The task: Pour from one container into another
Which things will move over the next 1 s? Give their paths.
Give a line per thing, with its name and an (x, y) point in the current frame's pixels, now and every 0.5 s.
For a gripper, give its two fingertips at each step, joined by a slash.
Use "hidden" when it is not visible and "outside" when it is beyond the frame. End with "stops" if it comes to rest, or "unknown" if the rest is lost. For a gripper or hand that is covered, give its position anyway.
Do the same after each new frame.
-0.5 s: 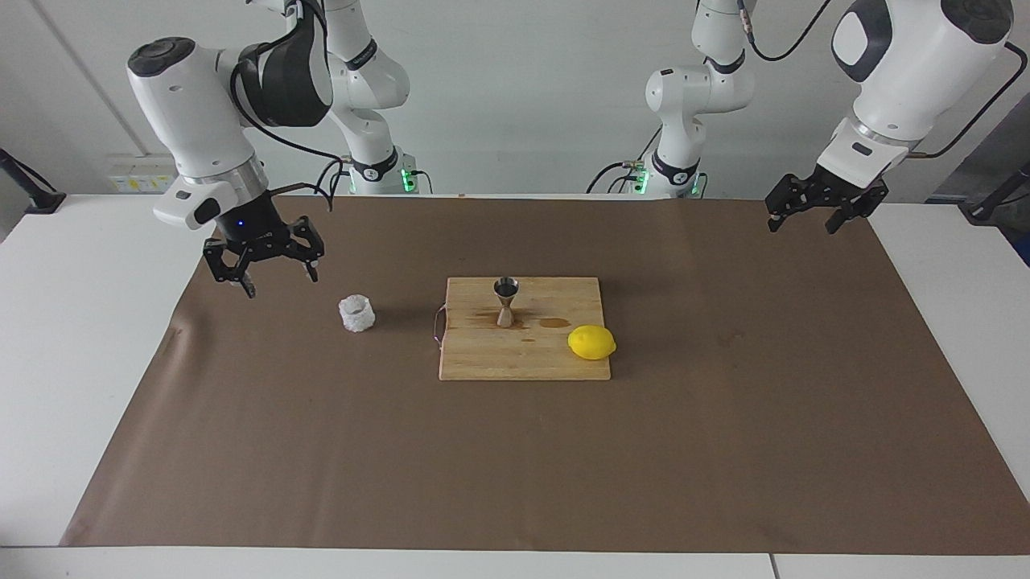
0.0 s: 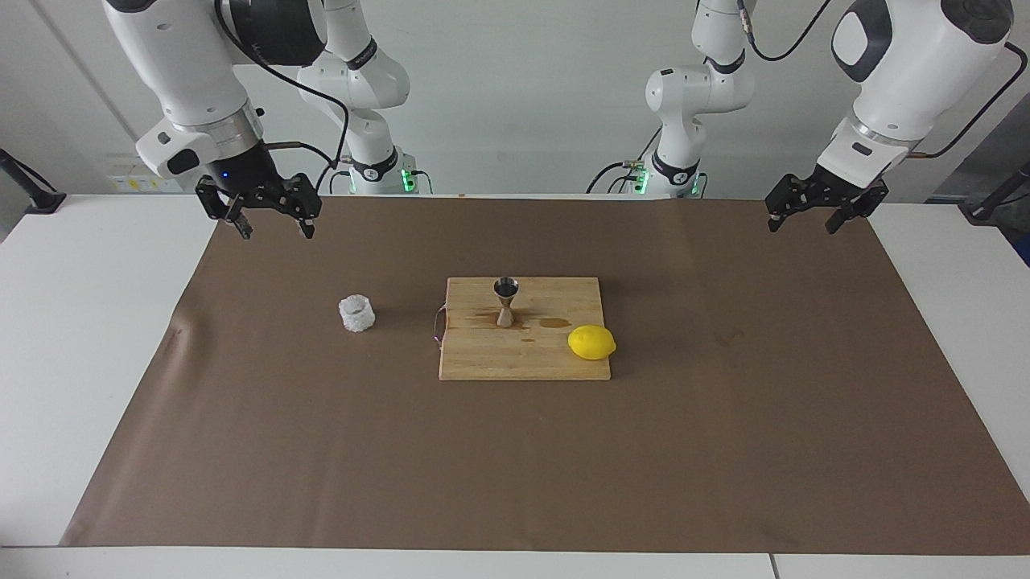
robot's right gripper: (251, 235)/(309, 235) (251, 209)/(308, 213) (248, 207)/(305, 212)

